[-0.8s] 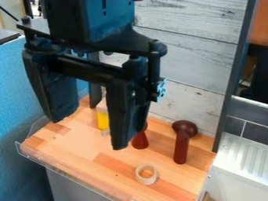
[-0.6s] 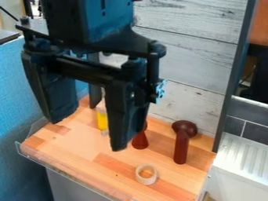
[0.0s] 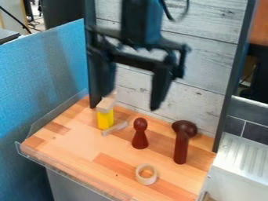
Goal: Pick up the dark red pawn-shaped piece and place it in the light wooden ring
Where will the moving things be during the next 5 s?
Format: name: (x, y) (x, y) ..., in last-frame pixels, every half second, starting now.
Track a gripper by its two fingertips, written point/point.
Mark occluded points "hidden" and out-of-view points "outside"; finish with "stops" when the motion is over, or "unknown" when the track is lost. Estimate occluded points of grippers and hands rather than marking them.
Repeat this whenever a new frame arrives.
black robot gripper: (105, 97)/(155, 109) (127, 103)/(165, 113) (121, 109)/(155, 117) (116, 115)/(145, 121) (119, 120)/(146, 127) (123, 126)/(149, 133) (127, 127)/(150, 135) (128, 123)/(147, 128) (129, 121)/(146, 126) (130, 123)/(148, 129) (131, 125)/(149, 132)

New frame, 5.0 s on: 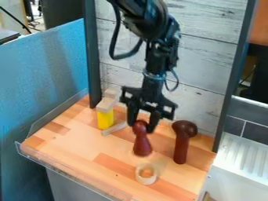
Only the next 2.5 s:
dark red pawn-shaped piece: (142, 139) (145, 151) (148, 159) (147, 160) stops
black robot gripper: (131, 125)/(149, 132) (136, 136)/(154, 145) (139, 143)/(157, 152) (139, 144)/(157, 154) (138, 145)/(157, 155) (138, 146)/(156, 156)

